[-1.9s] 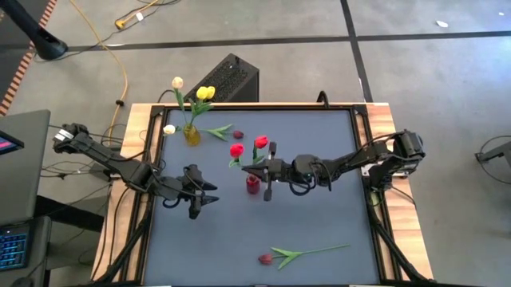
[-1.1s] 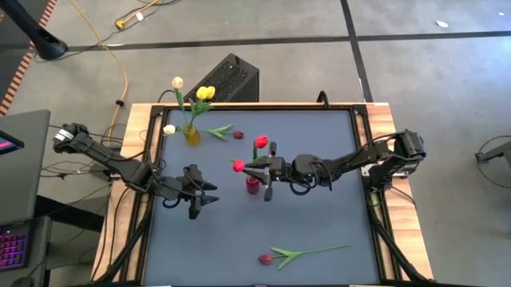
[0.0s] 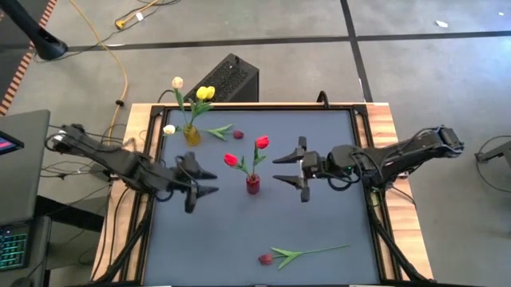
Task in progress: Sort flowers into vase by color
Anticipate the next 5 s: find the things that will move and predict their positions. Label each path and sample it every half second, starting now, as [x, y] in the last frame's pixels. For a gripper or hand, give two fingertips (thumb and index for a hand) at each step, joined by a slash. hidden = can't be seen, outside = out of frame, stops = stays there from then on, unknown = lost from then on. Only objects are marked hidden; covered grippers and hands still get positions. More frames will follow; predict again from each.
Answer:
cream tulip: [181, 101] [181, 101] [181, 101] [181, 101] [181, 101] [181, 101] [182, 101] [185, 102] [187, 103] [190, 105] [192, 108]
hand on the left: outside outside outside outside [156, 254]/[148, 248] [158, 266]/[149, 259] [158, 269]/[150, 263] outside outside outside outside
robot's left gripper: [218, 179]/[219, 189] [183, 89]/[190, 98] [172, 60]/[181, 64] [166, 60]/[175, 58] [169, 74]/[178, 73] [170, 93]/[178, 94] [172, 92]/[180, 95] [173, 94]/[179, 100] [174, 95]/[180, 101] [182, 107]/[186, 114] [198, 113]/[200, 121]
robot's right gripper: [273, 176]/[273, 162] [272, 179]/[272, 165] [274, 187]/[274, 174] [279, 203]/[278, 191] [277, 211]/[276, 199] stops

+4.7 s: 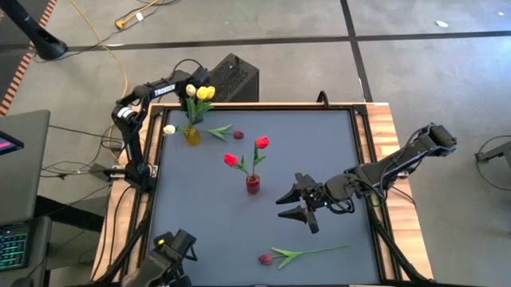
dark red tulip: [215, 132] [215, 132] [215, 132] [215, 132] [216, 129] [224, 112] [232, 95] [224, 72] [205, 44] [179, 66] [198, 177]
white tulip: [176, 130] [176, 130] [175, 130] [170, 124] [168, 119] stops
cream tulip: [191, 106] [193, 109] [196, 112] stops
yellow tulip: [198, 106] [200, 110] [201, 114] [199, 121] stops
yellow tulip: [204, 105] [205, 109] [206, 114] [205, 122] stops
hand on the left: outside outside [167, 278]/[158, 266] [174, 273]/[163, 262] [181, 271]/[167, 261] [190, 262]/[174, 253] [200, 252]/[180, 244] outside outside outside outside
robot's left gripper: [189, 110]/[192, 117] [202, 111]/[203, 119] [217, 122]/[216, 129] [220, 122]/[218, 129] [221, 129]/[218, 136] [221, 129]/[220, 130] [233, 107]/[233, 107] [246, 58]/[246, 58] [215, 24]/[216, 25] [191, 73]/[190, 74] [208, 179]/[208, 179]
robot's right gripper: [278, 215]/[276, 203] [277, 213]/[275, 201] [277, 212]/[275, 200] [277, 212]/[275, 200] [277, 213]/[276, 201] [278, 214]/[276, 202] [277, 213]/[276, 201] [277, 211]/[276, 200] [282, 206]/[280, 194] [279, 200]/[278, 188] [278, 196]/[277, 185]

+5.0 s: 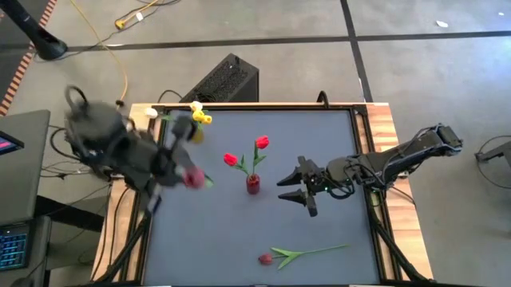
dark red tulip: [198, 177] [226, 212] [241, 189] [252, 172] [256, 166] stops
robot's left gripper: [208, 179]/[208, 179] [234, 213]/[234, 213] [253, 191]/[253, 191] [257, 169]/[257, 169] [260, 164]/[260, 164] stops

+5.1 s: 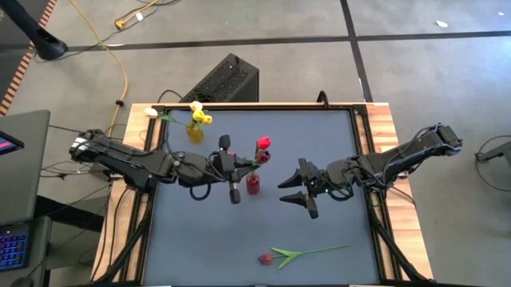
dark red tulip: [257, 164] [255, 169] [253, 171] [244, 174] [239, 172] [241, 173] [247, 174] [254, 174] stops
robot's left gripper: [260, 165]/[260, 165] [257, 170]/[257, 170] [257, 172]/[257, 172] [248, 176]/[248, 176] [244, 171]/[244, 171] [245, 171]/[245, 171] [251, 174]/[251, 174] [256, 176]/[256, 176] [257, 174]/[257, 174] [259, 176]/[259, 176] [258, 173]/[259, 180]

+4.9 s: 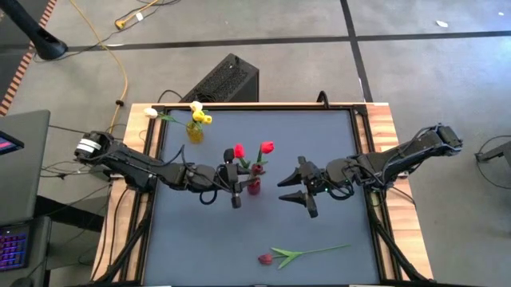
dark red tulip: [296, 255] [296, 255] [296, 255] [296, 255] [296, 255] [296, 255] [296, 255] [296, 255] [296, 255] [290, 246] [281, 230]
robot's left gripper: [258, 173]/[259, 178] [258, 175]/[259, 185] [253, 176]/[255, 186] [250, 188]/[250, 197] [233, 194]/[232, 203] [229, 196]/[227, 205] [230, 197]/[227, 206] [231, 196]/[228, 205] [230, 194]/[228, 204] [229, 193]/[227, 202] [229, 185]/[228, 195]
robot's right gripper: [279, 198]/[278, 185] [279, 198]/[278, 186] [279, 197]/[278, 185] [281, 203]/[279, 191] [289, 232]/[285, 220] [306, 266]/[305, 253] [314, 265]/[314, 253] [315, 257]/[315, 248] [316, 254]/[315, 245] [317, 253]/[316, 252] [307, 240]/[307, 240]

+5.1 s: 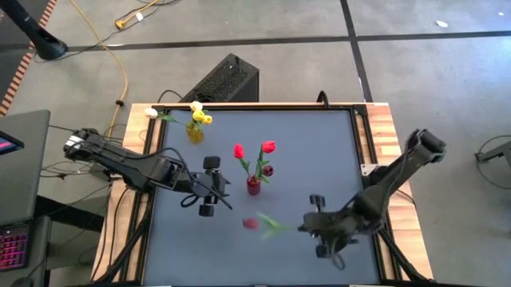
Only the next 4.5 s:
dark red tulip: [279, 227] [256, 217] [249, 209] [241, 200] [237, 194] [235, 190] [235, 187] [235, 181] [235, 175] [233, 174]
robot's left gripper: [230, 184]/[229, 194] [237, 192]/[236, 202] [232, 195]/[230, 205] [234, 194]/[232, 205] [232, 183]/[231, 194] [244, 183]/[243, 194] [247, 182]/[246, 193] [249, 183]/[248, 191] [248, 185]/[248, 185] [248, 184]/[248, 184]
robot's right gripper: [301, 232]/[301, 232] [273, 217]/[273, 217] [257, 212]/[257, 212] [250, 199]/[250, 199] [249, 195]/[249, 195] [249, 192]/[249, 192] [248, 189]/[248, 189] [248, 188]/[248, 188] [248, 190]/[248, 185] [249, 196]/[248, 182]

